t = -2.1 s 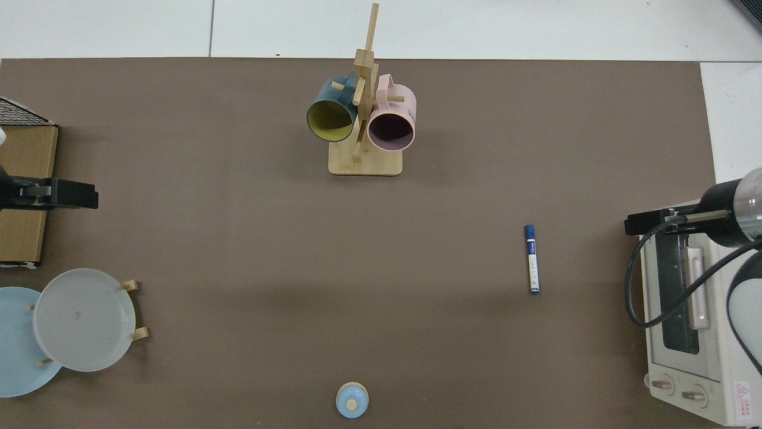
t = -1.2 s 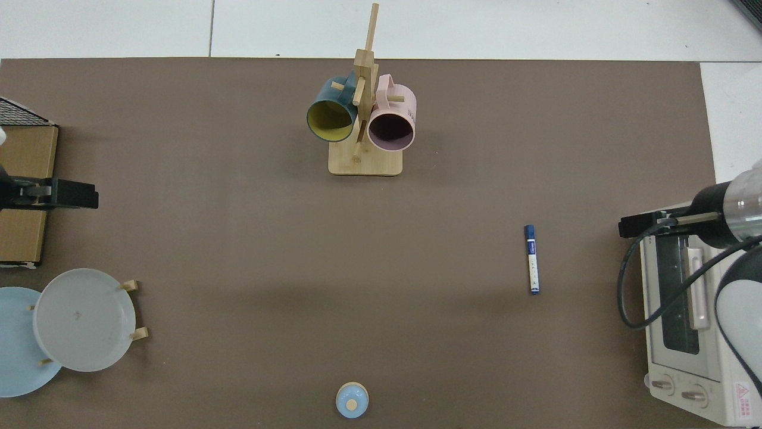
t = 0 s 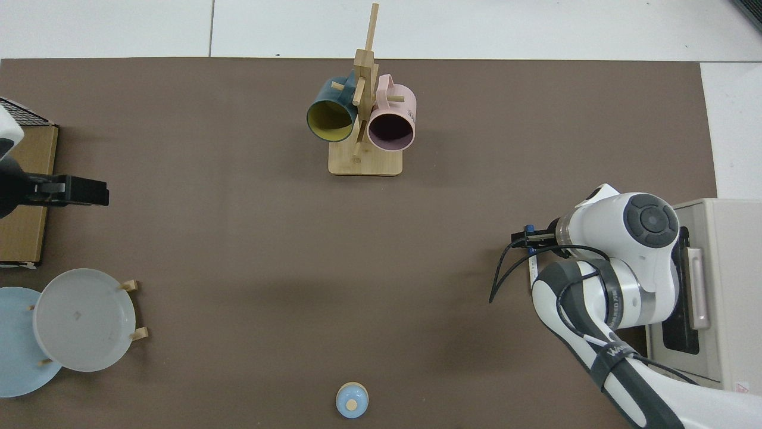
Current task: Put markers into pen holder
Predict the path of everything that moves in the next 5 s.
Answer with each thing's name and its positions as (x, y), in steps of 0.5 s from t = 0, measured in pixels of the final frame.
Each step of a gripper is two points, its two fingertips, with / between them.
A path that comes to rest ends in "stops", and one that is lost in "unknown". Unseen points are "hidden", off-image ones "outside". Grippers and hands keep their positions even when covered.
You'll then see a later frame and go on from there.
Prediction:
blue and white marker: (532, 260) (532, 260) (532, 260) (521, 262) (475, 278) (392, 281) (323, 279) (296, 278) (296, 277) (297, 278) (259, 272)
robot's left gripper: (93, 196)/(24, 196) (124, 202)/(56, 199) (157, 207)/(89, 205) (183, 214)/(116, 215) (220, 241)/(157, 233) (221, 282)/(177, 242) (214, 294)/(196, 233) (247, 298)/(234, 232) (276, 302)/(270, 256) (274, 285)/(273, 272) (237, 284)/(235, 271)
robot's right gripper: (555, 243)/(513, 244) (547, 244)/(514, 244) (530, 243)/(523, 243) (523, 242)/(516, 240) (484, 261)/(477, 256) (404, 288)/(399, 279) (349, 273)/(346, 262) (313, 282)/(311, 271) (314, 281)/(313, 270) (314, 282)/(312, 271) (396, 303)/(369, 252)

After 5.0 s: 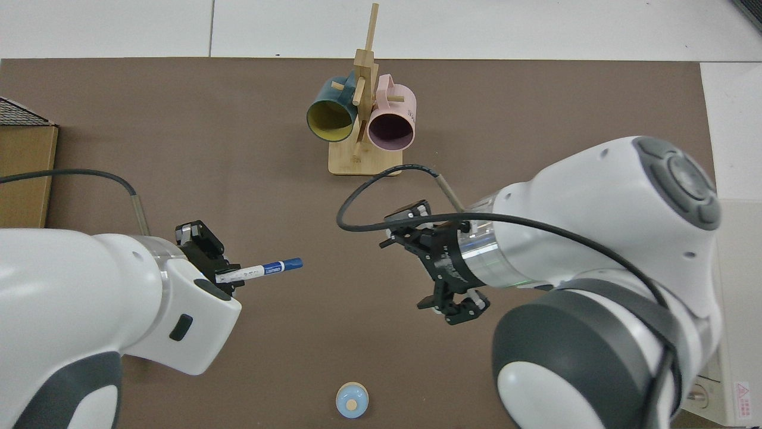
blue and white marker: (257, 272) (127, 251) (8, 246) hidden hidden hidden hidden hidden hidden hidden hidden
robot's left gripper: (235, 283)/(232, 271) (94, 264)/(89, 253) outside outside outside outside outside outside outside outside (67, 227)/(26, 189)
robot's right gripper: (402, 303)/(373, 250) (581, 248)/(523, 227) (667, 223)/(606, 228) (675, 228)/(614, 234) (690, 228)/(628, 231) stops

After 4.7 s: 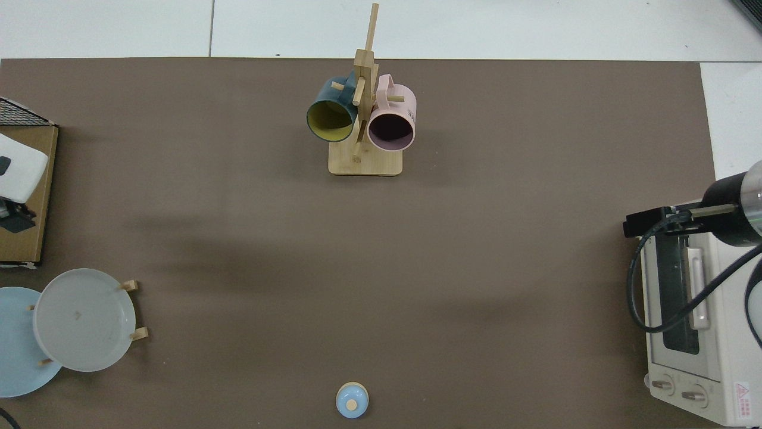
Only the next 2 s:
robot's left gripper: (15, 214)/outside (84, 231)/(40, 201) (97, 200)/(41, 188) (76, 210)/(9, 198) (73, 219)/(6, 210)

